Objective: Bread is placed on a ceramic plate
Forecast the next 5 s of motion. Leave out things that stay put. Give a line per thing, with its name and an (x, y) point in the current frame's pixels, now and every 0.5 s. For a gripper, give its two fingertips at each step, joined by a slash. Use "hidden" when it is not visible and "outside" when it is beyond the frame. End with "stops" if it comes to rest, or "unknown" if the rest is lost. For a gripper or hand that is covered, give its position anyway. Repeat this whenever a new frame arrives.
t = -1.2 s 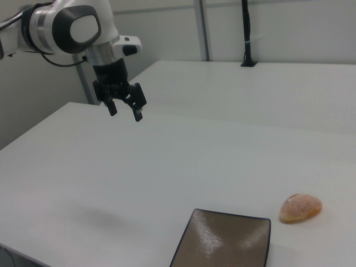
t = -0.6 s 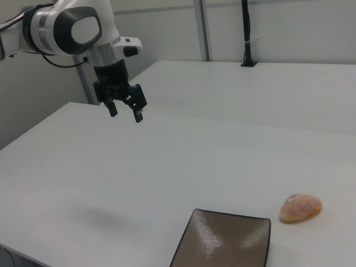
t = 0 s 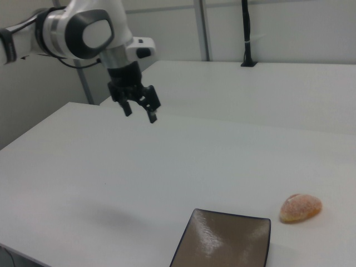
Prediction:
bread roll: (300, 209) (300, 209) (300, 209) (300, 209) (300, 209) (301, 208) (302, 207) (291, 204) (266, 199) (241, 194) (230, 219)
gripper: (153, 121)/(130, 115) (206, 136)/(185, 126) (258, 156)/(237, 141) (290, 177)/(273, 156) (299, 203)/(283, 182) (303, 212)/(287, 191) (301, 210)/(293, 199) (304, 198)/(297, 189) (290, 171)/(281, 162) (248, 189)/(235, 182) (231, 229)/(215, 220)

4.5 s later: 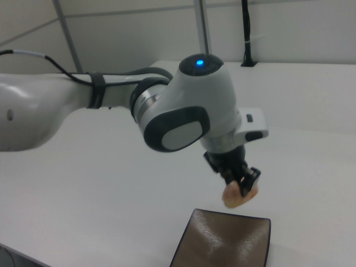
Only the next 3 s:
bread roll: (240, 194) (229, 220) (219, 246) stops
gripper: (247, 191)/(233, 184) (231, 230)/(214, 221) (238, 233)/(208, 218) (231, 203)/(203, 188) (182, 150)/(162, 136) (142, 128)/(121, 122) (137, 128)/(116, 123)

